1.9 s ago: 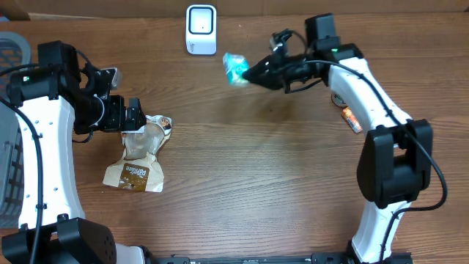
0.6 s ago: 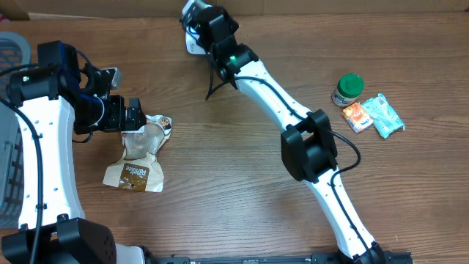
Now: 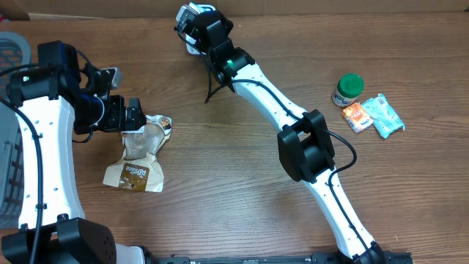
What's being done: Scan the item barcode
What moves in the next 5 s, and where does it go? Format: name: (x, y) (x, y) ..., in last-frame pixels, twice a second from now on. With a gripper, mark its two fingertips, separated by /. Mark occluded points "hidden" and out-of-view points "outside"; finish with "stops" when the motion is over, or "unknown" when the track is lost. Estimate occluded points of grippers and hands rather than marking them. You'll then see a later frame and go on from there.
small teal tissue pack: hidden hidden (266, 24) (320, 97) (331, 117) (336, 122) stops
beige and brown food pouch: (140, 154) (140, 154) (140, 154) (140, 154) (140, 154) (140, 154) (140, 154) (140, 154) (139, 153) (140, 154) (160, 150)
right gripper: (199, 16)/(213, 10) (225, 19)/(235, 9) (267, 35)/(272, 21) (316, 99)/(326, 96) (287, 98)/(294, 95) (243, 81)/(243, 73) (176, 128)/(178, 120) (157, 142)/(161, 134) (151, 147)/(156, 139) (149, 151)/(154, 143) (170, 146)/(174, 138)

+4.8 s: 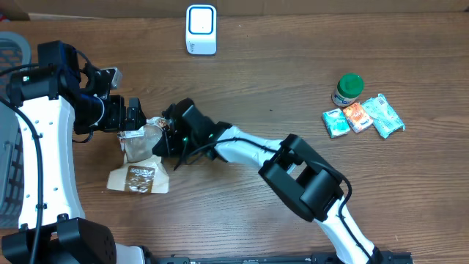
beige and brown food pouch: (141, 156) (190, 141) (220, 132) (221, 132) (215, 134) (220, 133) (226, 120) (231, 98) (239, 53) (256, 2) (244, 10)
right gripper: (152, 152)/(157, 144) (195, 137)/(200, 130) (224, 129)/(228, 122) (229, 133)/(233, 124) (223, 138)/(227, 131) (229, 135)/(233, 128) (236, 122)/(238, 117) (241, 103)/(243, 97) (244, 58)/(248, 53) (238, 2)/(248, 0) (230, 6)/(239, 4)

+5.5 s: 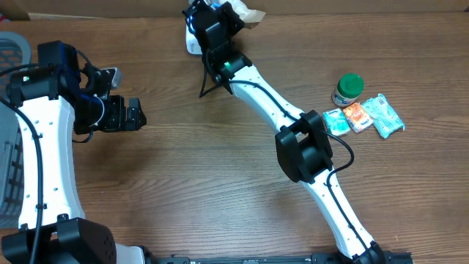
beige and brown food pouch: (232, 10) (233, 11) (238, 12) (256, 15) (281, 88) (297, 121) (300, 124) stops
right gripper: (220, 7)/(229, 4) (221, 8)/(231, 5) (225, 9)/(235, 6) (239, 9)/(249, 5) (276, 83)/(284, 81) (301, 115)/(308, 113) (312, 85)/(330, 88) (305, 62)/(323, 78) (312, 65)/(324, 79) (326, 83)/(363, 88) (329, 122)/(374, 117)

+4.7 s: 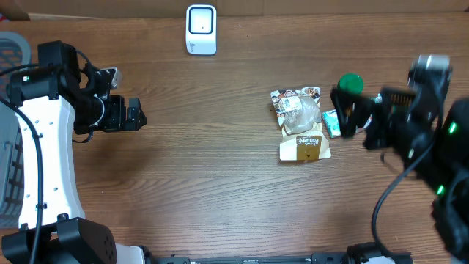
left gripper: (145, 117)/(144, 123) (145, 117)/(144, 123) (145, 117)/(144, 123) (145, 115)/(144, 121) (146, 105)/(145, 112) (147, 95)/(145, 103) (145, 92)/(147, 100) (136, 113)/(154, 122) (127, 135)/(161, 143) (121, 148)/(165, 156) (120, 148)/(164, 156)
right gripper: (333, 92)/(382, 93) (326, 137)/(368, 129) (318, 152)/(356, 143) stops

